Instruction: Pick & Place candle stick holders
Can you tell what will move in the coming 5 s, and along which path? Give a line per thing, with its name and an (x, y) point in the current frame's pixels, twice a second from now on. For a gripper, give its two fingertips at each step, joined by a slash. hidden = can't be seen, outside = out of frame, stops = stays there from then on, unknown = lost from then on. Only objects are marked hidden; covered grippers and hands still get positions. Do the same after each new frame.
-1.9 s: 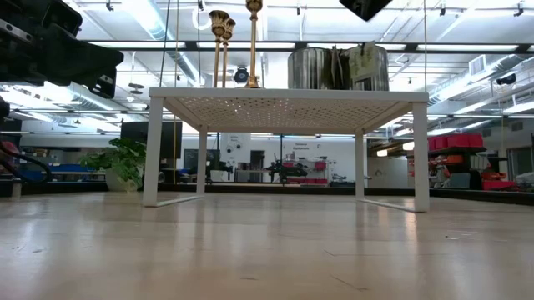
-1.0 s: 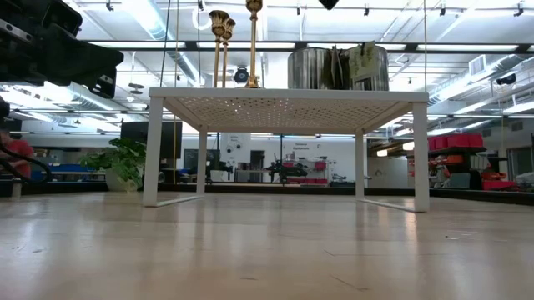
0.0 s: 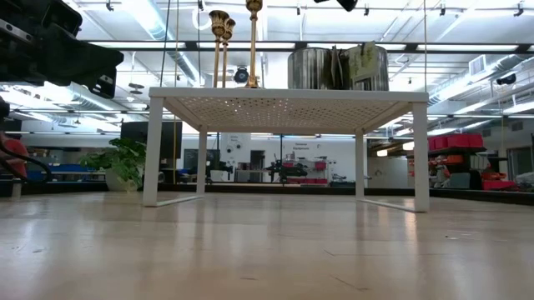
robot's right gripper: outside (331, 14)/(331, 14) (323, 2)/(323, 2) (315, 46)/(315, 46) (321, 55)/(321, 55) (321, 60)/(321, 60) (323, 64)/(323, 64) (325, 67)/(325, 67) (326, 52)/(326, 52) (327, 36)/(327, 36) (360, 40)/(360, 40)

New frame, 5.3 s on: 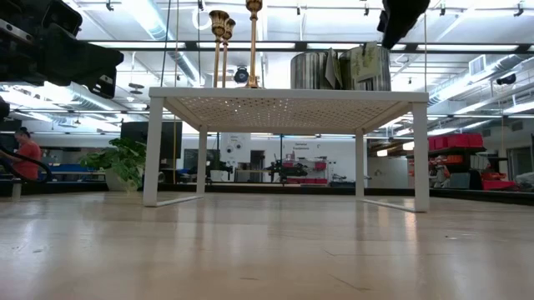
robot's right gripper: (383, 51)/(383, 51) (394, 78)/(394, 78) (386, 78)/(386, 78) (383, 77)/(383, 77) (386, 68)/(386, 68) (410, 77)/(410, 77) (407, 76)/(407, 76) (403, 69)/(403, 69) (395, 67)/(395, 67) (409, 80)/(409, 80) (422, 74)/(422, 74)

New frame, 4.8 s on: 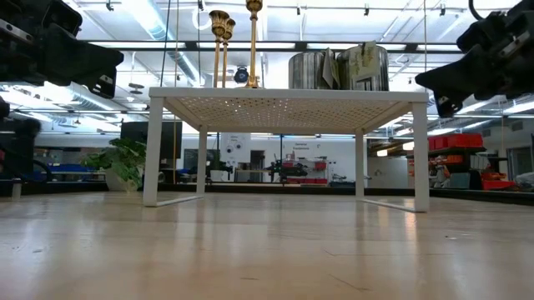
robot's left gripper: (121, 58)/(119, 57) (121, 58)/(119, 57) (121, 58)/(119, 57) (121, 58)/(119, 57) (121, 58)/(119, 57) (121, 58)/(119, 57) (121, 58)/(119, 57) (118, 57)/(116, 55) (111, 28)/(109, 26) outside (111, 11)/(109, 9)
robot's right gripper: (417, 77)/(417, 77) (428, 75)/(428, 75) (431, 66)/(431, 66) stops

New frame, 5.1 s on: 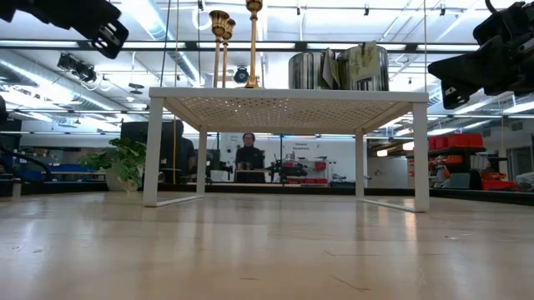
robot's left gripper: (117, 15)/(115, 13) (136, 43)/(134, 41) (126, 32)/(124, 29) (105, 1)/outside outside outside outside outside outside (236, 31)/(244, 17) (240, 41)/(253, 28)

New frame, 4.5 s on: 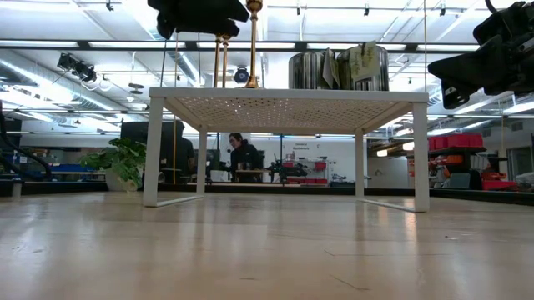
tall gold candlestick holder: (253, 45) (253, 45) (253, 45) (253, 45) (253, 45) (252, 45) (251, 45) (252, 45) (252, 45) (253, 44) (246, 37)
robot's left gripper: (236, 31)/(244, 17) (240, 41)/(253, 28) (249, 47)/(262, 32) (251, 46)/(263, 32) (253, 44)/(260, 35) (254, 43)/(259, 36) (255, 42)/(259, 37) (256, 41)/(258, 37) (257, 40)/(259, 37) (258, 38)/(259, 36) (252, 20)/(253, 19)

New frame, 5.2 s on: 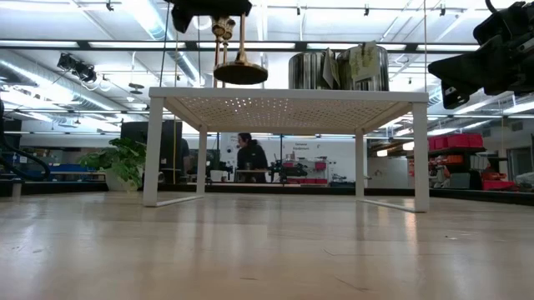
tall gold candlestick holder: (242, 33) (229, 32) (203, 26) (200, 33) (201, 39) (205, 41) (207, 42) stops
robot's left gripper: (248, 11)/(249, 9) (239, 12)/(239, 9) (212, 7)/(212, 5) (203, 23)/(203, 21) (208, 30)/(208, 28) (213, 30)/(213, 28) (214, 32)/(214, 30) (214, 33)/(214, 30) (217, 40)/(217, 37) (217, 41)/(217, 38) (214, 50)/(213, 44)

